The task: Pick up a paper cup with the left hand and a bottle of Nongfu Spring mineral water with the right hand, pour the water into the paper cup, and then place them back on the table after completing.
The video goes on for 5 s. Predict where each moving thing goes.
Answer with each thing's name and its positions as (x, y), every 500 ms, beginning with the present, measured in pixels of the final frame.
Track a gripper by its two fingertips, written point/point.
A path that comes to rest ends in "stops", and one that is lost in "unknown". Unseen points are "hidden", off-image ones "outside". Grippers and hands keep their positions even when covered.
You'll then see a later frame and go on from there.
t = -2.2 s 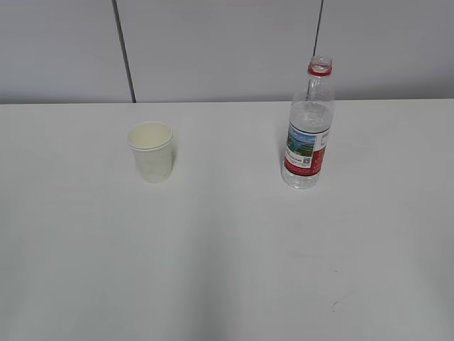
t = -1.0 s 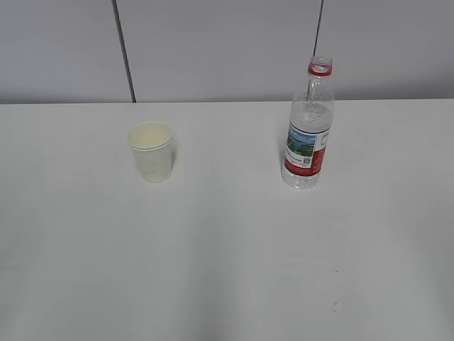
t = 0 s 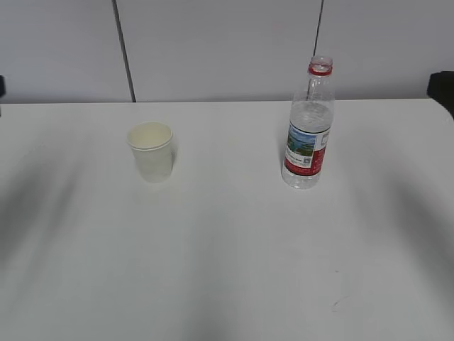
robot's left gripper: outside/(5, 80) (45, 106)/(73, 111) (79, 149)/(103, 155) (87, 165)/(110, 172) (123, 163)/(152, 172) (140, 145)/(169, 153) (147, 144)/(170, 149) stops
robot's right gripper: (435, 83)/outside (400, 90)/(444, 85) (395, 82)/(439, 78) (402, 65)/(446, 66) (406, 56)/(450, 59) (409, 48)/(452, 51) (409, 48)/(453, 50) (378, 85)/(420, 82) (348, 111)/(385, 104) (334, 130)/(368, 122) (333, 130)/(369, 121)

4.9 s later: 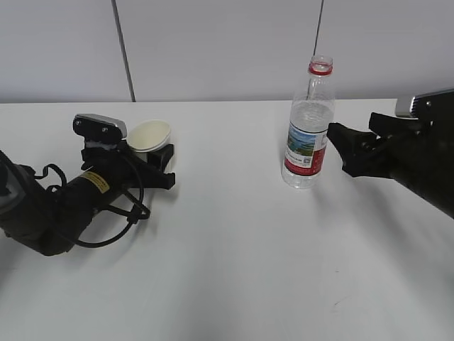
white paper cup: (152, 151) (152, 151) (152, 151) (152, 151) (155, 152) (162, 154) (173, 160) (193, 165) (217, 163) (226, 162) (225, 158)
clear water bottle with red label: (309, 128) (309, 128) (309, 128) (308, 126) (306, 123) (306, 123) (306, 123) (304, 123) (300, 123) (298, 124) (294, 112)
robot's left gripper: (149, 144)/(169, 149) (149, 144)/(169, 149) (149, 144)/(169, 149) (149, 144)/(169, 149) (149, 144)/(169, 149) (161, 147)/(179, 155) (174, 153)/(190, 161) (196, 156)/(211, 166) (228, 154)/(243, 166) (228, 153)/(243, 165) (227, 150)/(242, 162)
robot's right gripper: (334, 129)/(368, 121) (324, 147)/(359, 139) (305, 148)/(336, 142) (289, 140)/(318, 134) (289, 136)/(311, 131) (290, 135)/(310, 131) (290, 136)/(308, 131) (288, 137)/(307, 132) (288, 138)/(306, 130) (286, 139)/(302, 131) (285, 126)/(300, 116)

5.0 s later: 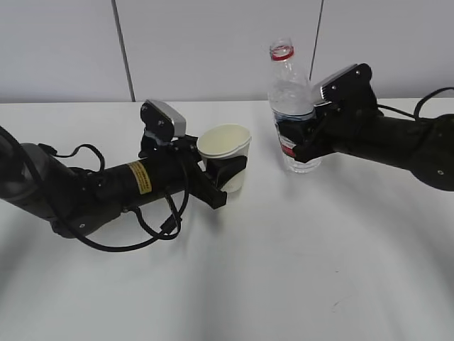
clear water bottle with red label: (293, 110) (284, 104) (284, 108) (286, 105) (290, 101) (293, 100) (294, 97) (294, 91) (295, 88) stops
robot's right gripper: (284, 125)/(299, 114) (283, 119)/(295, 103) (285, 121)/(294, 102) (289, 115)/(296, 95) (292, 110)/(297, 90) (296, 108)/(298, 87) (298, 103)/(301, 82) (300, 96)/(302, 75) (301, 91)/(303, 70) stops

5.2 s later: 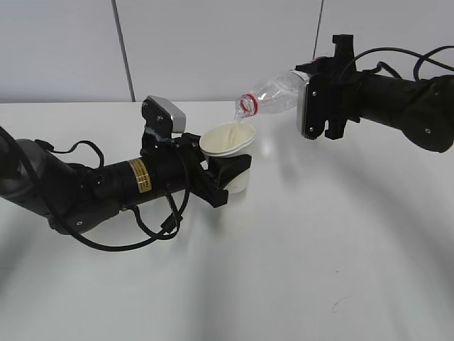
clear water bottle with red label: (295, 87) (295, 87) (295, 87) (295, 87) (295, 87) (295, 87) (295, 87) (295, 87) (295, 86) (295, 82) (298, 77)
robot's right gripper: (302, 90)/(303, 69) (302, 90)/(303, 69) (302, 89)/(303, 69) (301, 89)/(303, 68) (301, 89)/(303, 68) (301, 89)/(303, 68) (301, 89)/(303, 68) (301, 89)/(303, 68) (300, 89)/(304, 68) (300, 94)/(308, 74) (297, 91)/(311, 77)

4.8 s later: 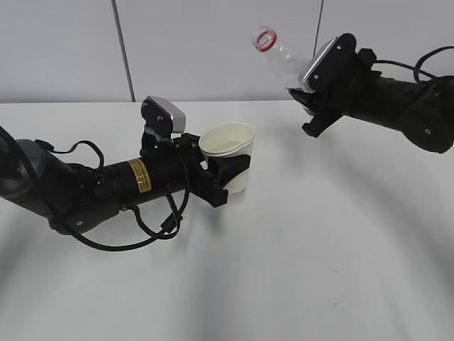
white paper cup: (228, 157) (209, 152) (168, 141) (142, 129) (135, 141) stops
clear water bottle with red label: (297, 78) (301, 75) (303, 73) (304, 72) (305, 72) (305, 72) (305, 72) (304, 74) (302, 77) (298, 86) (292, 101)
robot's left gripper: (231, 149)/(245, 160) (210, 144)/(224, 153) (169, 132)/(184, 139) (143, 121)/(159, 127) (134, 134)/(151, 140) (133, 135)/(150, 140) (128, 135)/(151, 141) (122, 138)/(147, 144) (102, 145)/(131, 151) (90, 150)/(120, 155) (90, 149)/(120, 154)
robot's right gripper: (298, 92)/(311, 76) (297, 89)/(312, 79) (297, 88)/(312, 80) (296, 88)/(312, 80) (296, 88)/(312, 80) (296, 87)/(312, 80) (296, 87)/(312, 80) (296, 87)/(312, 80) (296, 86)/(312, 80) (286, 102)/(301, 97) (281, 115)/(295, 112)

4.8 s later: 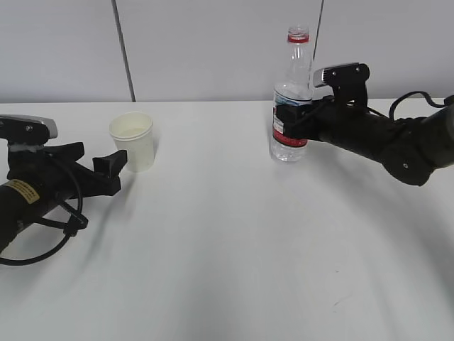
clear water bottle with red label: (293, 99) (291, 106) (290, 106) (289, 108) (289, 109) (289, 109) (289, 109) (281, 111) stops
robot's right gripper: (282, 110)/(296, 106) (279, 117)/(294, 113) (278, 117)/(295, 113) (272, 119)/(297, 112) (272, 120)/(297, 113) (269, 123)/(296, 114) (271, 129)/(299, 121) (269, 136)/(294, 127) (274, 148)/(296, 140) (281, 140)/(304, 132) (307, 143)/(333, 134)

